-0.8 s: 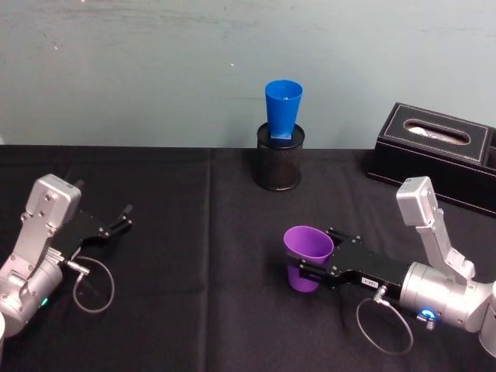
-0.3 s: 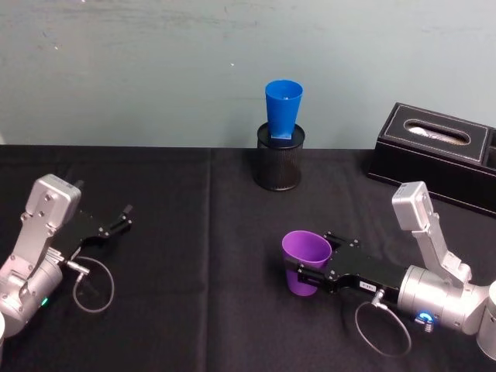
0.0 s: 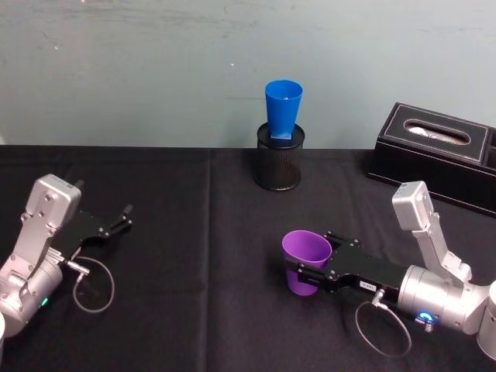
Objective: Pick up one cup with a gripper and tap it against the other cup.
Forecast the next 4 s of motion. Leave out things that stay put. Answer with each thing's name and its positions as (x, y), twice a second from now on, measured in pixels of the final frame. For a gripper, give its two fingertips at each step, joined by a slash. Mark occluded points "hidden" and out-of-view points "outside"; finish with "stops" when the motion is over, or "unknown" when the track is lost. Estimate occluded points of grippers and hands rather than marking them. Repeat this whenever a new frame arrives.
robot's right gripper: (288, 263)/(307, 240) (286, 268)/(311, 236) (293, 230)/(322, 203) (331, 193)/(373, 184) (339, 198)/(383, 191) stops

